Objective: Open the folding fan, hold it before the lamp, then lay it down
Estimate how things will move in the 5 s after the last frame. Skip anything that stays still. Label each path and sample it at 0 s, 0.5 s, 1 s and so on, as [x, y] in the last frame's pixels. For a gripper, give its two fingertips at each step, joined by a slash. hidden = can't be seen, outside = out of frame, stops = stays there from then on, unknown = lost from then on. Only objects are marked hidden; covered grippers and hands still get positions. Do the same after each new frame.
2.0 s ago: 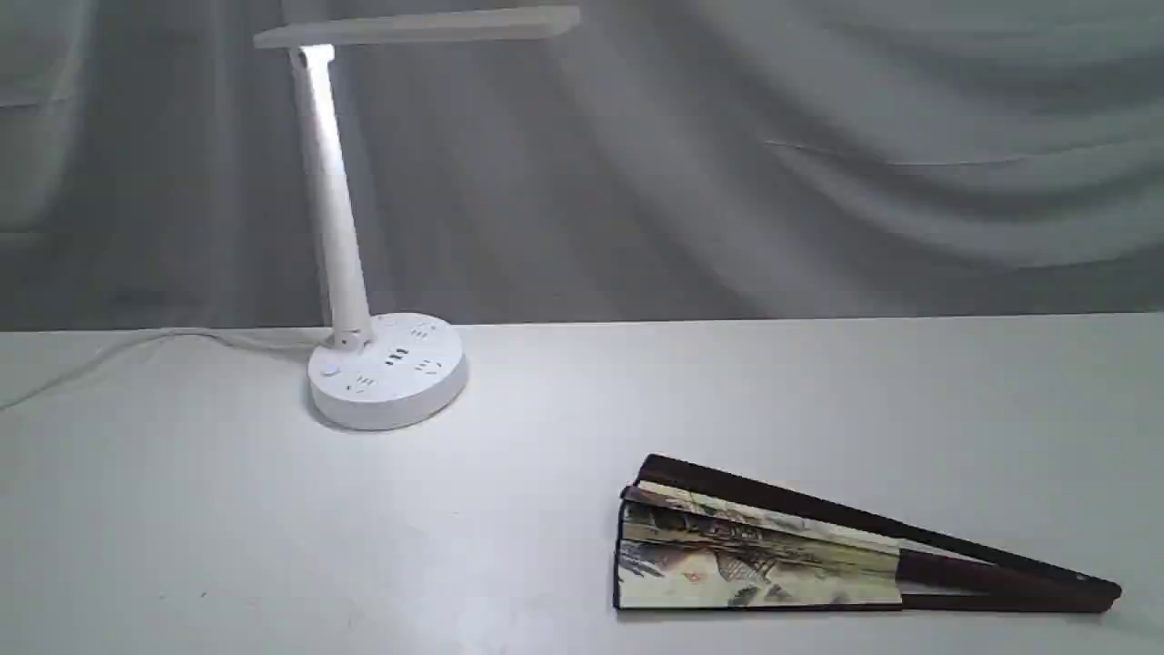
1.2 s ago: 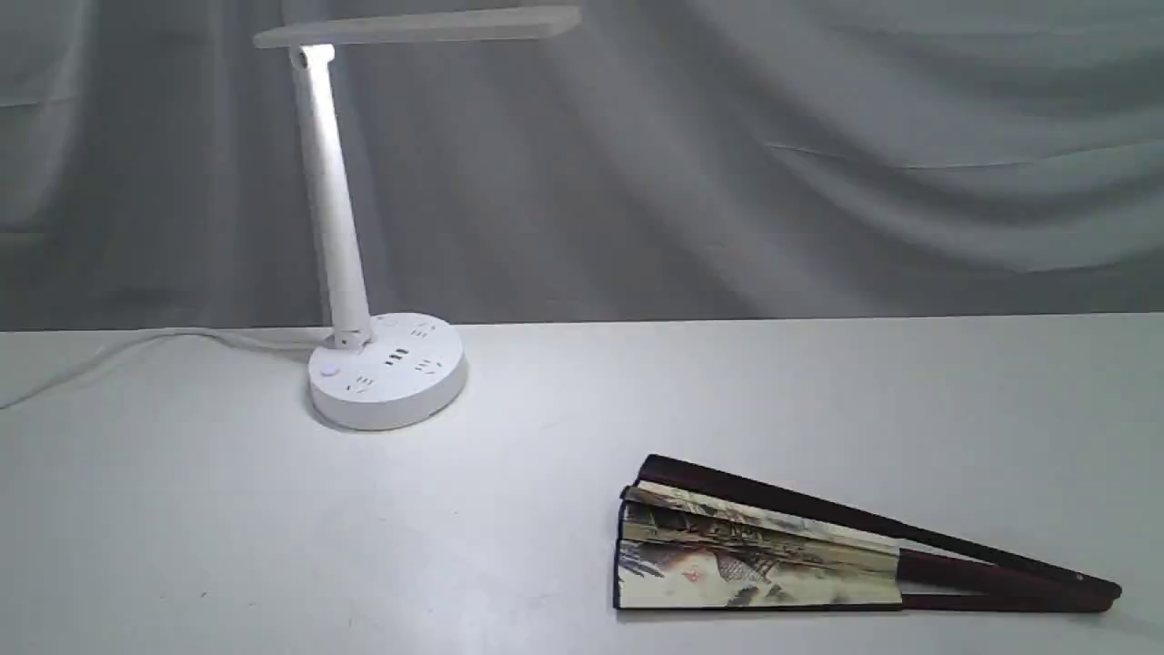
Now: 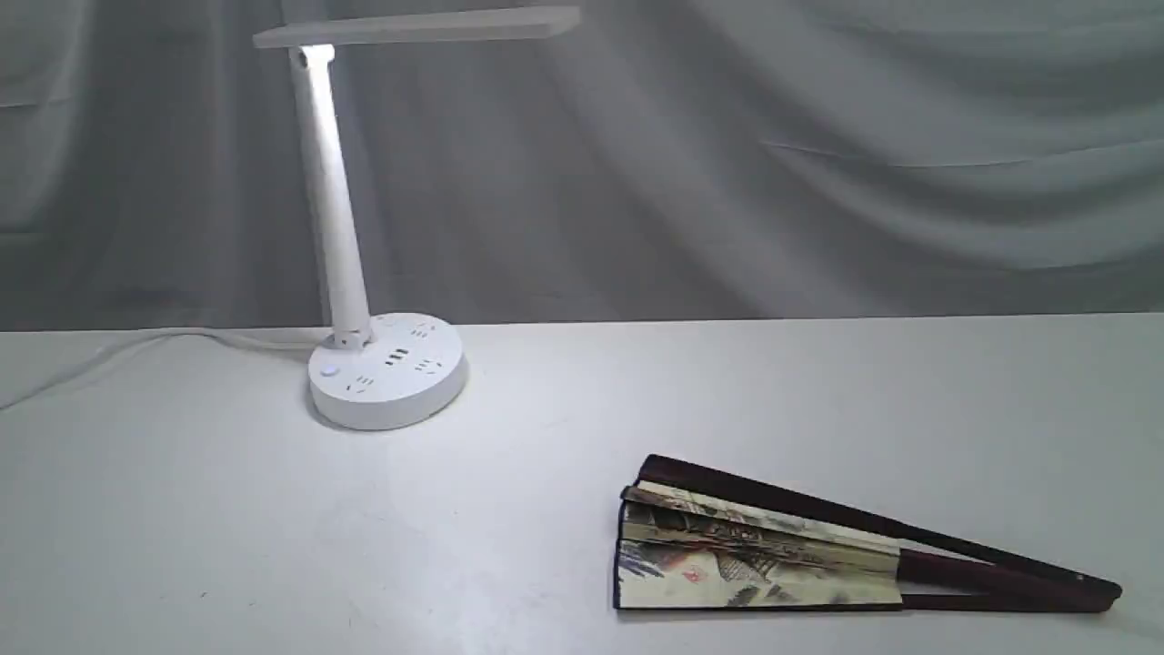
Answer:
painted folding fan: [800, 551] [800, 551] [800, 551] [800, 551] [800, 551] [800, 551] [800, 551] [800, 550] [824, 545] [841, 528] [839, 520]
robot's right gripper: outside outside outside outside [1048, 470]/[1099, 472] [888, 456]/[929, 444] [768, 521]/[809, 483] [762, 558]/[801, 518] [765, 536]/[821, 519] [789, 496]/[853, 513] [794, 474]/[864, 510]

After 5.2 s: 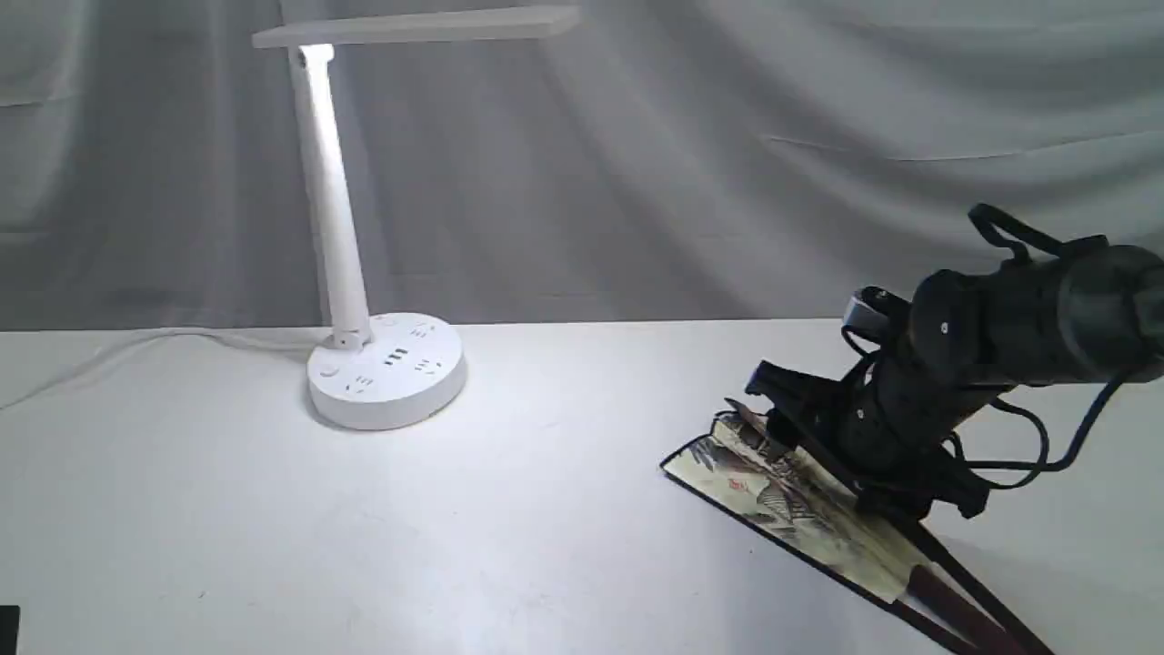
painted folding fan: [833, 520] [829, 520] [829, 520] [829, 520] [825, 518] [816, 507] [814, 488] [819, 472] [826, 455] stops
robot's left gripper: outside outside outside outside outside outside outside outside [25, 597]/[28, 596] [251, 522]/[254, 522] [455, 536]/[458, 537]
robot's right gripper: [775, 460]/[857, 508] [791, 428]/[883, 464] [895, 461]/[975, 490] [893, 499]/[942, 534] [859, 521]/[895, 560] [864, 544]/[870, 552] [842, 485]/[845, 491] [843, 466]/[845, 472] [848, 446]/[850, 453] [858, 460]/[860, 467] [862, 449]/[865, 457]

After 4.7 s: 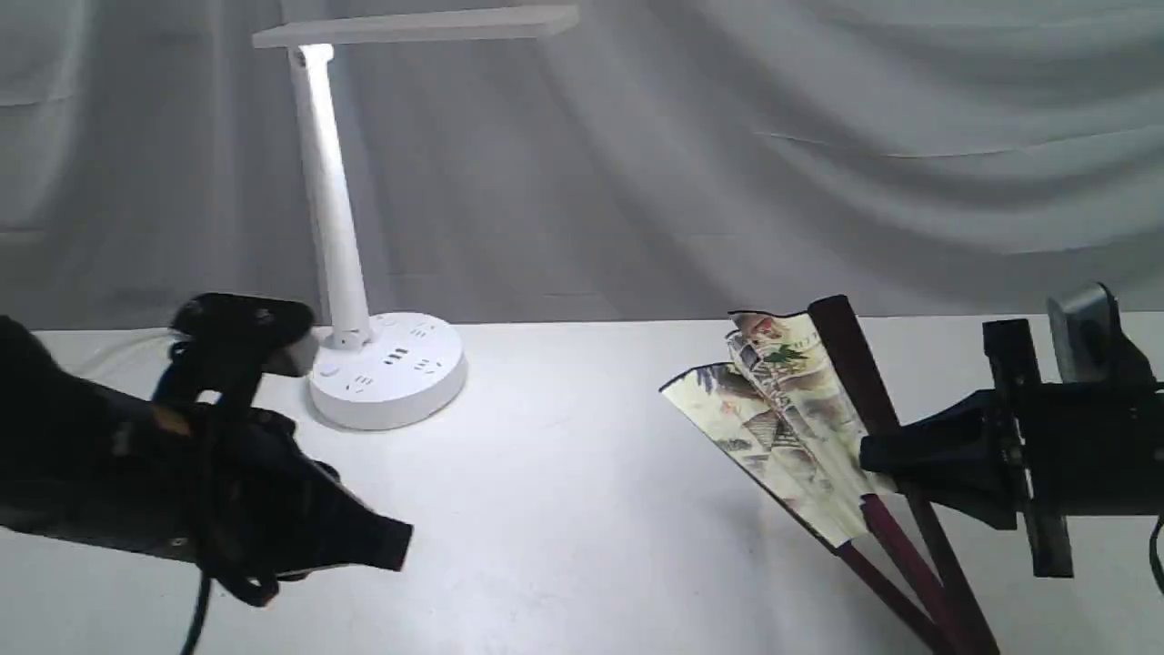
robot's left gripper: [348, 533]/[351, 534] [507, 505]/[510, 506] [502, 408]/[505, 409] [533, 371]/[535, 371] [585, 480]/[628, 454] [679, 497]/[697, 437] [742, 496]/[751, 429] [763, 455]/[765, 419] [765, 430]/[766, 426] [785, 419]/[784, 416] [768, 413]/[768, 410]
robot's right gripper: [860, 460]/[862, 468] [862, 449]/[865, 457] [862, 449]/[865, 457] [862, 449]/[865, 456] [862, 448]/[865, 456] [862, 448]/[865, 455] [846, 453]/[849, 460] [846, 453]/[849, 460] [847, 454]/[849, 461] [838, 407]/[852, 455] [833, 412]/[840, 457]

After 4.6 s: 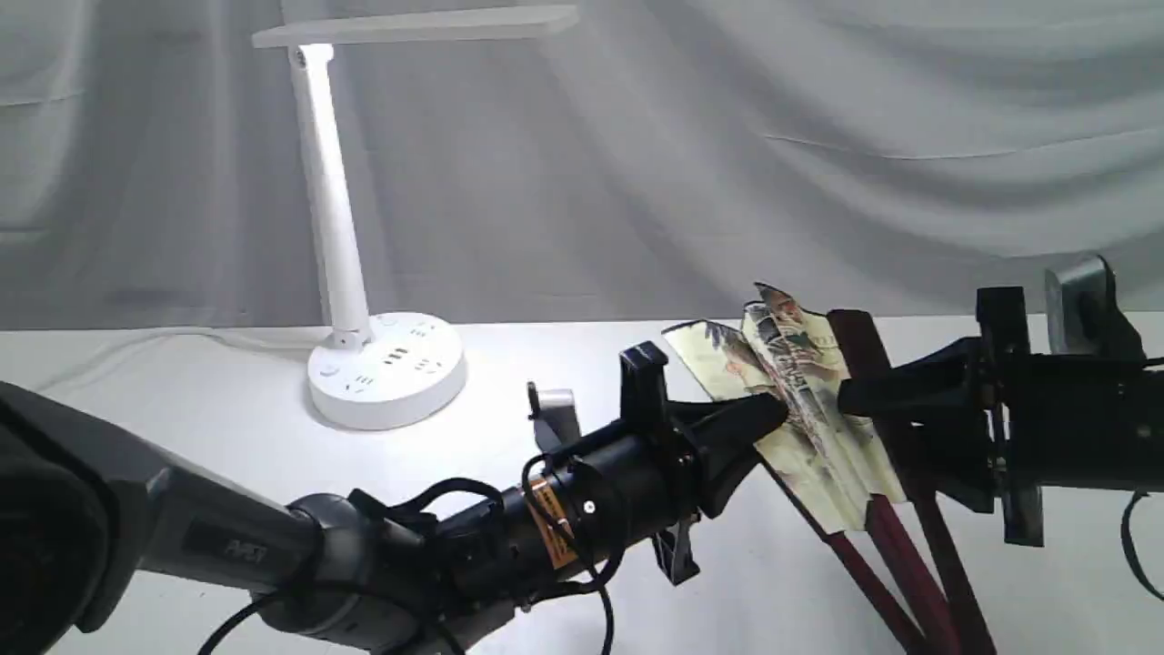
painted folding fan: [833, 448] [822, 448] [812, 448] [807, 450] [803, 448] [796, 427] [809, 392] [836, 372] [858, 359] [857, 355] [849, 352]
robot's left gripper: [785, 419]/[785, 416] [758, 409]/[758, 407] [750, 414]/[750, 411] [752, 428]/[752, 425] [753, 425]/[753, 423] [734, 390]/[734, 387] [708, 374]/[707, 371] [684, 359]/[684, 356] [647, 347]/[646, 344] [646, 353]/[645, 351] [632, 347]/[631, 345]
robot's right gripper: [838, 399]/[851, 448] [834, 408]/[840, 450] [838, 401]/[841, 425] [819, 402]/[824, 437] [810, 419]/[811, 425] [814, 395]/[814, 402] [878, 382]/[879, 389] [955, 366]/[955, 372] [1049, 362]/[1049, 369] stops

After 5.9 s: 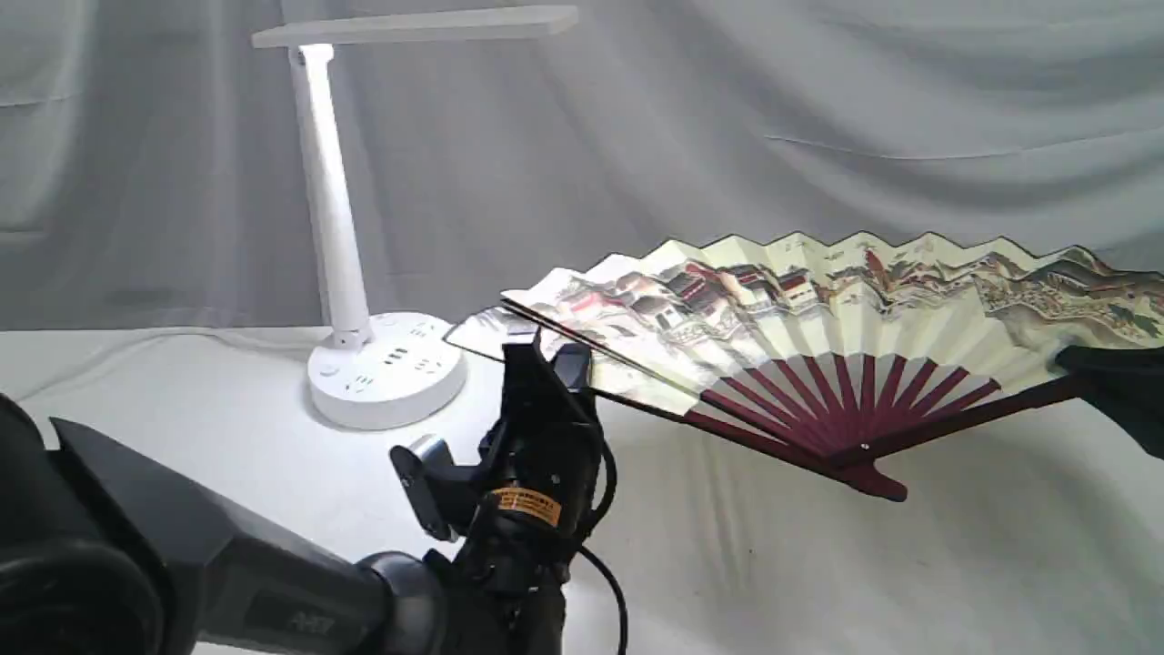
painted folding fan: [833, 344] [833, 352] [834, 355] [822, 347] [780, 344] [678, 336] [555, 293] [466, 209] [453, 204] [442, 184] [439, 174]
robot's left gripper: [581, 353]/[580, 351] [567, 388]/[566, 385] [586, 388]/[585, 385] [584, 367]/[583, 364] [521, 377]/[521, 374] [409, 380]/[409, 376] [291, 347]/[290, 343] [188, 255]/[186, 252] [170, 254]/[167, 250] [148, 249]/[145, 245] [140, 231]/[136, 227]
robot's right gripper: [1058, 363]/[1058, 370] [1066, 372]/[1065, 379] [1129, 373]/[1128, 380] [1134, 370]/[1133, 378] [1064, 363]/[1062, 371] [940, 378]/[940, 385] [816, 280]/[817, 288] [743, 192]/[744, 200] [731, 182]/[731, 190] [728, 163]/[728, 172] [732, 136]/[732, 145]

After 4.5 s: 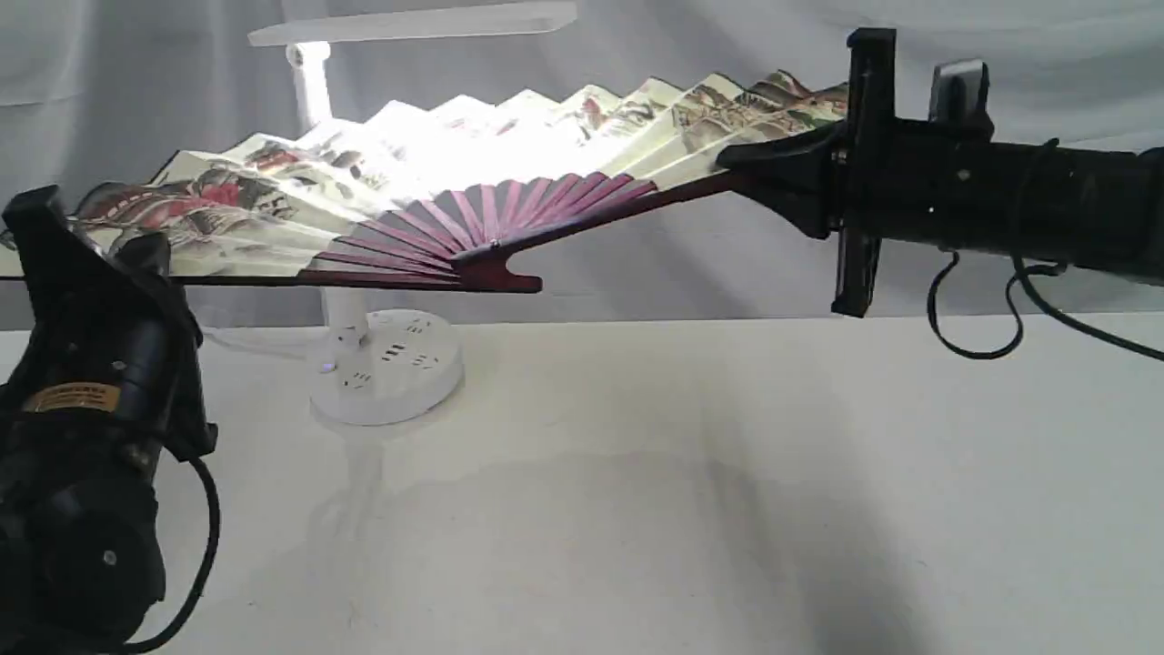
painted folding fan: [442, 184] [439, 174] [436, 166] [436, 166] [436, 166] [436, 166] [436, 164] [436, 164] [552, 247] [667, 331] [769, 384]
robot's left gripper: [148, 249]/[145, 245] [140, 231]/[136, 227] [140, 230]/[137, 225] [140, 230]/[137, 225] [140, 230]/[137, 225] [140, 230]/[137, 225] [140, 230]/[137, 225] [139, 230]/[135, 225] [178, 263]/[175, 259] [368, 383]/[367, 379] [526, 401]/[525, 398]
robot's right gripper: [728, 163]/[728, 172] [732, 136]/[732, 145] [731, 136]/[731, 144] [731, 136]/[731, 144] [730, 136]/[730, 144] [730, 136]/[730, 144] [730, 135]/[730, 144] [730, 135]/[730, 144] [748, 185]/[748, 193] [877, 315]/[877, 323] [1023, 381]/[1023, 389]

